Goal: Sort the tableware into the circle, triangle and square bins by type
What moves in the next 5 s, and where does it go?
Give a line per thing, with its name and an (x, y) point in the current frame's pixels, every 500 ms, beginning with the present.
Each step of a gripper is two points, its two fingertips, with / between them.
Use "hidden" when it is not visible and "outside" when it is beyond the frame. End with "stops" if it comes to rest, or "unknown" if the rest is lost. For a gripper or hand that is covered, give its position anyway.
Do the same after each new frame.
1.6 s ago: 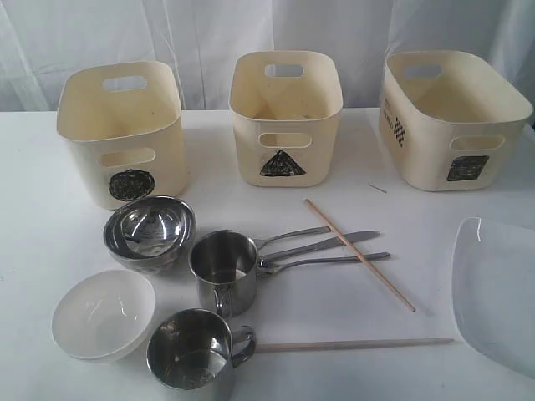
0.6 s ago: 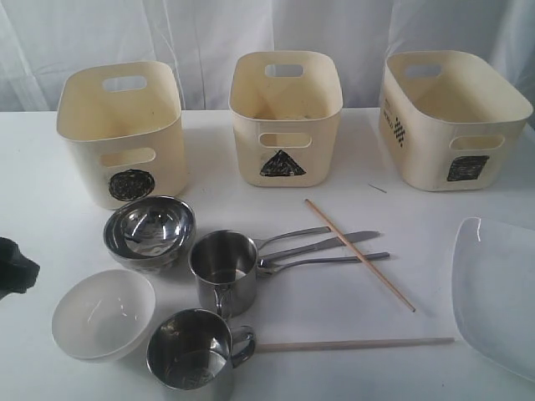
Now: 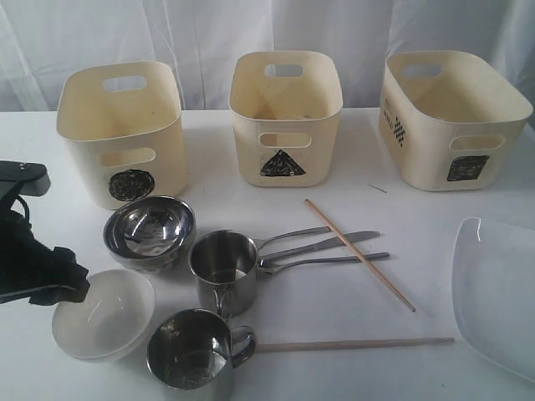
white ceramic bowl: (104, 315) (98, 319) (92, 324) (97, 280) (110, 205) (122, 129) (126, 142) (125, 150) stops
black robot gripper: (88, 282)/(77, 301) (92, 290)/(74, 310) (95, 298)/(71, 320) (104, 257)/(78, 278) (116, 184)/(92, 202) (128, 111)/(106, 126) (114, 62)/(99, 85) (92, 126)/(83, 146) (100, 204)/(88, 218) (129, 223)/(109, 237) (133, 219)/(110, 233)

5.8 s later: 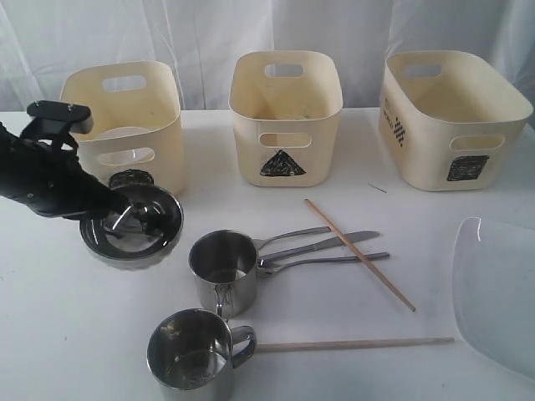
steel bowl: (131, 226) (110, 119) (105, 78) (118, 118) (118, 125) (119, 133) stops
steel mug with flat handle: (196, 357) (196, 357) (196, 357) (196, 357) (196, 357) (196, 357) (196, 357) (196, 357) (192, 359) (186, 362) (135, 214)
black robot gripper: (128, 204)/(105, 217) (106, 100)/(85, 112) (102, 62)/(82, 73) (120, 109)/(100, 120) (132, 136)/(116, 147) (145, 163)/(132, 173) (176, 245)/(163, 257) (190, 319)/(172, 327) (183, 341)/(163, 342) (174, 346)/(157, 345) (113, 206)/(93, 211)

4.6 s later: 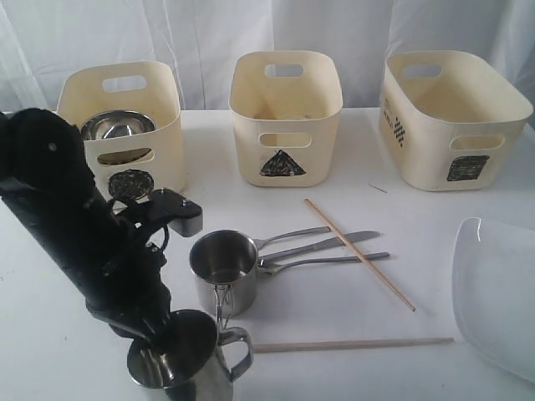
steel mug with flat handle: (185, 363) (122, 177) (73, 78) (110, 104) (119, 120) (117, 122) (117, 122) hidden hidden hidden hidden
black robot gripper: (172, 347)/(155, 345) (99, 171)/(77, 177) (70, 74)/(52, 84) (106, 98)/(84, 107) (104, 81)/(83, 98) (112, 70)/(103, 95) (161, 130)/(150, 147) (199, 212)/(189, 225) (217, 212)/(208, 226) (219, 224)/(206, 236) (220, 235)/(203, 246)

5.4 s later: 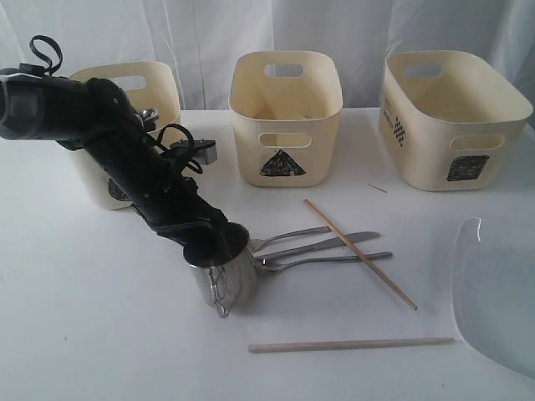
steel mug with wire handle: (222, 267) (194, 172) (166, 77) (136, 71) (106, 66) (116, 77) (139, 101) (152, 114) stops
black robot gripper: (221, 245)/(201, 254) (191, 157)/(173, 166) (162, 70)/(144, 79) (137, 70)/(119, 77) (111, 69)/(94, 75) (115, 69)/(92, 78) (105, 49)/(84, 62) (100, 86)/(74, 108) (193, 278)/(108, 316) (271, 370)/(227, 394) (296, 357)/(265, 375)

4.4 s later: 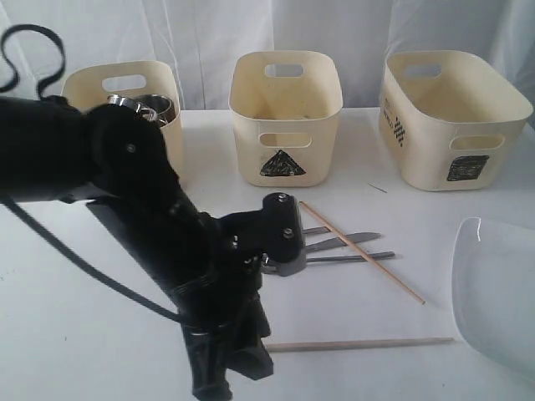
wooden chopstick: (351, 344) (351, 344) (348, 343) (350, 343) (345, 349) (345, 305) (368, 185) (350, 89) hidden hidden hidden
black robot gripper: (264, 373)/(217, 399) (298, 356)/(267, 374) (287, 361)/(261, 379) (283, 358)/(261, 380) (277, 354)/(261, 380) (276, 318)/(261, 350) (298, 212)/(285, 261) (310, 122)/(313, 171) (316, 106)/(319, 149) (319, 140)/(312, 171) (344, 208)/(313, 229)

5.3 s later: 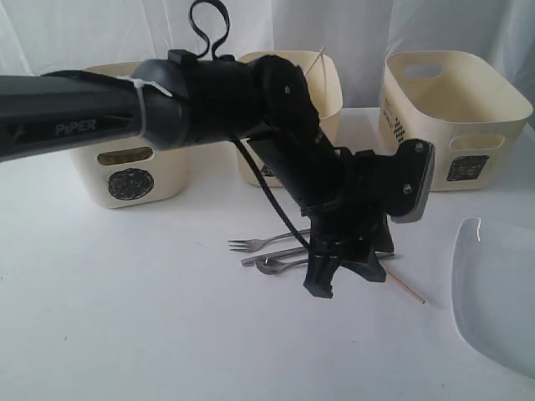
wooden chopstick: (362, 252) (362, 252) (362, 252) (362, 252) (362, 252) (362, 252) (361, 252) (361, 252) (361, 248) (359, 228) (357, 213)
black robot gripper: (380, 278)/(322, 295) (379, 295)/(318, 310) (378, 282)/(323, 307) (370, 277)/(323, 307) (369, 277)/(325, 311) (370, 277)/(328, 314) (369, 277)/(335, 310) (371, 276)/(340, 311) (374, 268)/(349, 308) (373, 244)/(353, 288) (373, 226)/(356, 272)

